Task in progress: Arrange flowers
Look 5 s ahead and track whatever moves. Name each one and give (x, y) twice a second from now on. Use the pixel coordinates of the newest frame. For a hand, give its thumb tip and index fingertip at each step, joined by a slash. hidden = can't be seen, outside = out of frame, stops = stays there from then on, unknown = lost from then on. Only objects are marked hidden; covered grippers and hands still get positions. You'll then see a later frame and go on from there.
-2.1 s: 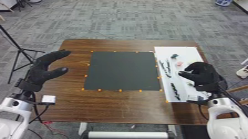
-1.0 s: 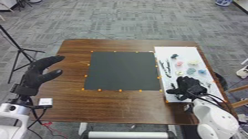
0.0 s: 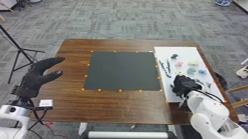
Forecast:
narrow leafy green sprig: (176, 92) (173, 92) (157, 82) (135, 76) (128, 84) (128, 84) (129, 84) (130, 83) (131, 83) (129, 79) (123, 76)
left hand: (62, 72)/(65, 59) (63, 72)/(66, 59) (58, 73)/(64, 60) (34, 71)/(38, 64) (24, 64)/(29, 58) (33, 64)/(39, 57) (40, 65)/(45, 58) (43, 65)/(49, 57) (46, 65)/(52, 56) (46, 68)/(52, 59) (40, 71)/(46, 64)
right hand: (173, 90)/(175, 83) (171, 90)/(173, 83) (157, 81)/(158, 76) (133, 68)/(135, 64) (122, 67)/(125, 62) (124, 75)/(127, 68) (126, 83)/(130, 72) (128, 83)/(129, 74) (129, 84)/(127, 75) (125, 78)/(126, 71) (119, 74)/(121, 67)

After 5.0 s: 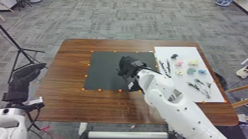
narrow leafy green sprig: (123, 76) (119, 76) (115, 76) (109, 76) (105, 75) (104, 74) (103, 77) (100, 83) stops
left hand: (40, 71)/(46, 64) (39, 69)/(45, 63) (40, 69)/(46, 62) (41, 69)/(47, 63) (42, 69)/(49, 64) (43, 69)/(49, 63) (44, 69)/(50, 64) (45, 70)/(52, 64) stops
right hand: (119, 74)/(121, 67) (114, 74)/(117, 67) (110, 74)/(113, 67) (105, 74)/(107, 67) (101, 73)/(104, 66) (101, 72)/(104, 65) (101, 74)/(105, 67) (98, 76)/(105, 69) (93, 73)/(100, 70) (91, 78)/(96, 75) (91, 81)/(95, 78)

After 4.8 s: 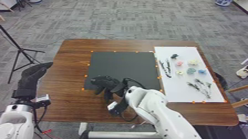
right hand: (91, 80)/(95, 78) (90, 83)/(93, 78) (90, 84)/(93, 78) (89, 86)/(93, 78) (89, 88)/(93, 78) (89, 86)/(93, 75) (90, 83)/(93, 74) (94, 84)/(97, 75) (94, 84)/(97, 76) (97, 79)/(99, 73) (144, 61)/(147, 57)

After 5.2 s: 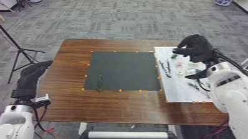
branched green sprig: (200, 88) (200, 88) (201, 87) (203, 88) (205, 81) (189, 69) (144, 69) (125, 74) (121, 74) stops
left hand: (45, 68)/(53, 61) (45, 68)/(53, 62) (47, 69)/(54, 62) (48, 68)/(56, 62) (49, 68)/(56, 61) (48, 67)/(55, 60) (47, 66)/(54, 59) (48, 67)/(55, 60) (53, 67)/(60, 61) stops
right hand: (173, 51)/(178, 47) (193, 81)/(205, 75) (195, 83)/(206, 77) (196, 89)/(201, 82) (201, 81)/(205, 76) (185, 68)/(190, 64) (140, 69)/(144, 64) (121, 74)/(124, 68) (116, 74)/(120, 68) stops

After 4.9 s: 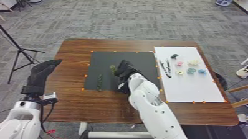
branched green sprig: (119, 75) (119, 78) (117, 80) (115, 81) (115, 81) (115, 81) (116, 81) (117, 81) stops
right hand: (115, 74)/(118, 69) (115, 77)/(118, 71) (114, 76)/(120, 70) (115, 69)/(123, 65) (119, 68)/(128, 66) (123, 80)/(132, 78) (124, 82)/(133, 79) (127, 77)/(136, 74) (131, 72)/(139, 69) (139, 63)/(146, 59) (139, 62)/(147, 60)

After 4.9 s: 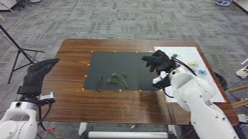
left hand: (52, 65)/(59, 59) (53, 65)/(61, 59) (54, 65)/(61, 59) (55, 66)/(62, 59) (55, 65)/(62, 59) (55, 65)/(62, 59) (55, 65)/(62, 59) (55, 65)/(62, 59) (55, 65)/(63, 59) (57, 65)/(65, 58) (59, 66)/(66, 60)
right hand: (142, 58)/(150, 56) (126, 78)/(134, 76) (122, 81)/(131, 78) (117, 82)/(127, 79) (117, 82)/(126, 79) (117, 82)/(127, 78) (120, 80)/(130, 77) (133, 76)/(143, 71) (154, 59)/(163, 52) (159, 61)/(168, 52) (162, 64)/(170, 56)

